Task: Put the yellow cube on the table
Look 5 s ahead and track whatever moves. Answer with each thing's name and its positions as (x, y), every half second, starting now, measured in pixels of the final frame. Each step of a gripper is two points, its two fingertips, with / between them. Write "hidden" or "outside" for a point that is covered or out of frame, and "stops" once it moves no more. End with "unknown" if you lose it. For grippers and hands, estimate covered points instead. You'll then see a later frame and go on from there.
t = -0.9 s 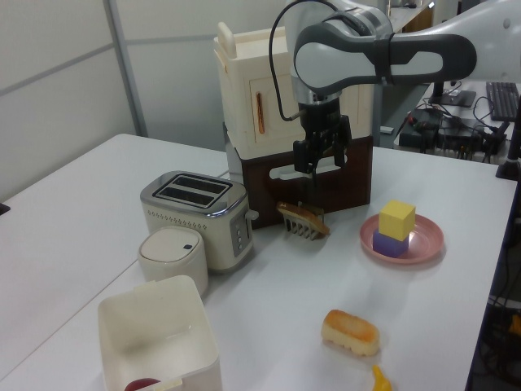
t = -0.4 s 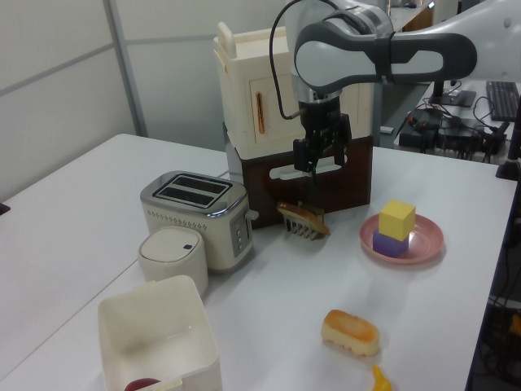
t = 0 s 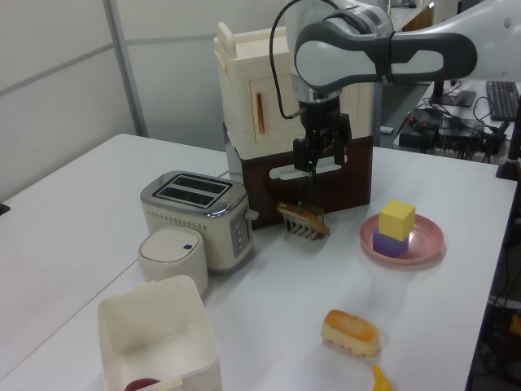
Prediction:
gripper: (339, 165)/(313, 184) (339, 165)/(313, 184) (339, 165)/(313, 184) (338, 167)/(313, 187) (333, 183)/(312, 204) (323, 222)/(308, 248) (326, 249)/(313, 277) (357, 200)/(338, 223) (395, 179)/(380, 199) (400, 202)/(388, 223) (402, 212)/(392, 229)

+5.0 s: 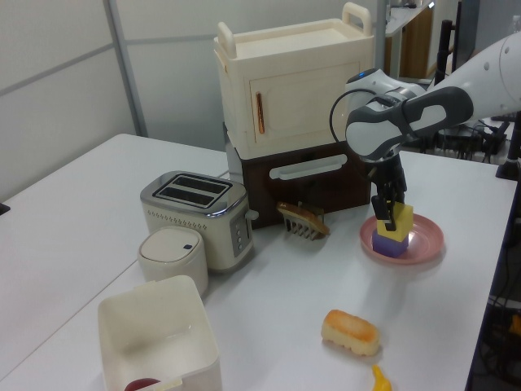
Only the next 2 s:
yellow cube: (395, 222) (373, 228) (321, 277) (297, 301) (294, 305)
gripper: (402, 212)/(392, 229) (380, 214)/(374, 227) (320, 267)/(309, 284) (303, 278)/(282, 308) (314, 211)/(289, 234)

